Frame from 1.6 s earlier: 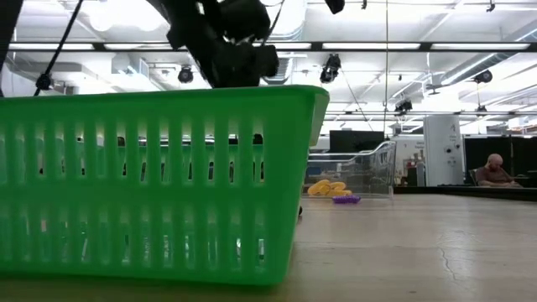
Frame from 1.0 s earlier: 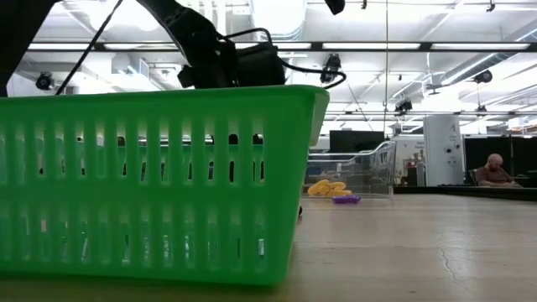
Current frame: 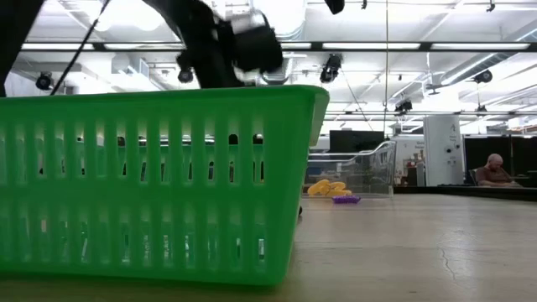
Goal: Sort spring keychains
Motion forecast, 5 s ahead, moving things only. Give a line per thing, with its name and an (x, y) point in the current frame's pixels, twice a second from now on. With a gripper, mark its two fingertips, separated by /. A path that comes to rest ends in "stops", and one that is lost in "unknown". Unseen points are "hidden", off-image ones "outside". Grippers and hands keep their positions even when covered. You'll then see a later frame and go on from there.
black spring keychain: (280, 211) (280, 211) (280, 211) (280, 211) (280, 211) (280, 211) (280, 211) (280, 211) (280, 211) (282, 207) (292, 188)
robot's left gripper: (266, 171)/(266, 171) (246, 86)/(246, 86) (224, 93)/(224, 93) (194, 140)/(194, 140) (188, 175)/(189, 175) (200, 158)/(205, 157) (237, 97)/(240, 91) (258, 77)/(255, 68) (285, 122)/(280, 114) (282, 174)/(272, 170) (285, 206)/(276, 207)

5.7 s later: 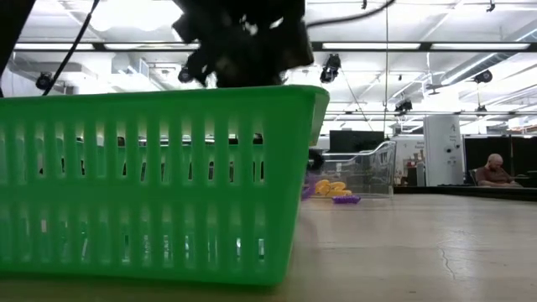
black spring keychain: (305, 160) (289, 97) (260, 69) hidden hidden hidden hidden hidden hidden hidden hidden
purple spring keychain: (299, 188) (320, 204) (328, 211) stops
robot's left gripper: (300, 147)/(299, 146) (298, 67)/(298, 67) (257, 59)/(257, 59) (227, 89)/(227, 89) (197, 143)/(197, 143) (192, 165)/(192, 165) (200, 152)/(205, 150) (221, 96)/(225, 91) (221, 31)/(224, 22) outside outside
robot's right gripper: outside outside outside outside outside outside outside outside (275, 11)/(284, 34) (314, 109)/(327, 121) (338, 179)/(350, 183)

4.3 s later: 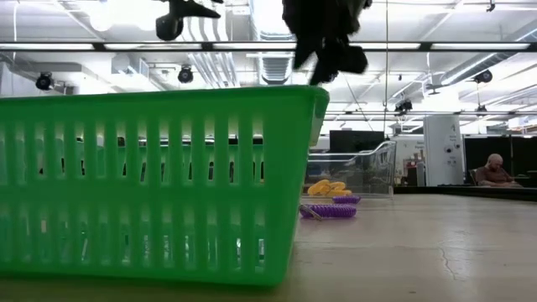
purple spring keychain: (328, 211) (329, 210) (330, 210) (331, 210) (273, 152) (235, 75) (224, 29) (203, 85) (176, 175) (161, 241) (161, 241)
robot's left gripper: (218, 13)/(220, 1) outside outside outside outside outside outside outside outside outside outside
robot's right gripper: (296, 71)/(309, 88) (328, 149)/(339, 157) (340, 207)/(353, 207) (335, 217)/(337, 217) (288, 146)/(288, 146) (244, 59)/(244, 59) (249, 33)/(249, 33) (211, 88)/(211, 88) (216, 183)/(217, 184) (191, 146)/(216, 168) outside/(204, 7)

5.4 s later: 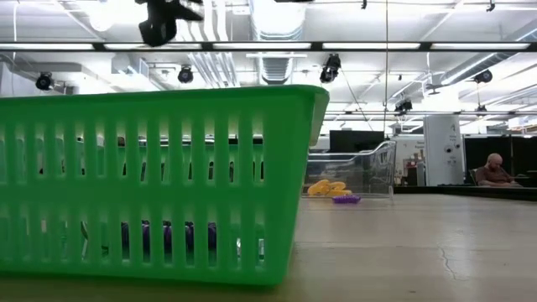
purple spring keychain: hidden hidden hidden hidden hidden hidden hidden (210, 55) (173, 46) (148, 111) (130, 172)
robot's left gripper: (202, 14)/(203, 0) (193, 66)/(193, 53) (193, 111)/(190, 101) (201, 169)/(198, 165) (200, 207)/(198, 204) (203, 208)/(200, 207) (212, 173)/(212, 173) (216, 42)/(216, 42) (176, 2)/(176, 2) (154, 51)/(154, 51) (135, 142)/(126, 136)

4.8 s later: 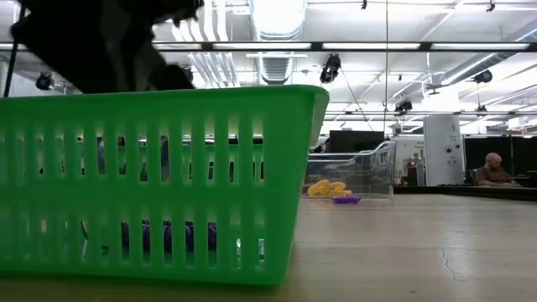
purple spring keychain: (133, 158) (125, 193) (116, 229) (114, 236) stops
purple spring keychain: (347, 200) (347, 200) (347, 200) (347, 200) (347, 200) (347, 200) (348, 200) (342, 200) hidden hidden (237, 12)
robot's left gripper: (148, 100)/(146, 97) (175, 103)/(155, 77) outside outside outside outside outside outside outside outside outside
robot's right gripper: outside outside (274, 16)/(277, 20) (305, 92)/(311, 94) (317, 141)/(338, 148) (319, 167)/(336, 172) (328, 202)/(346, 203) (333, 204)/(335, 205) (290, 145)/(290, 145) (239, 22)/(239, 22) outside

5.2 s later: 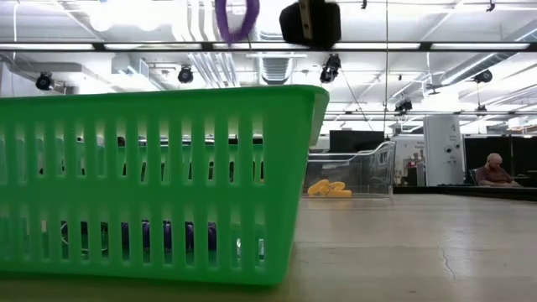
purple spring keychain: (237, 12) (221, 63) (210, 158) (174, 197) (137, 236) (130, 243) stops
robot's right gripper: outside (212, 34)/(212, 34) (177, 103)/(188, 122) outside/(220, 51) outside outside outside outside outside outside outside

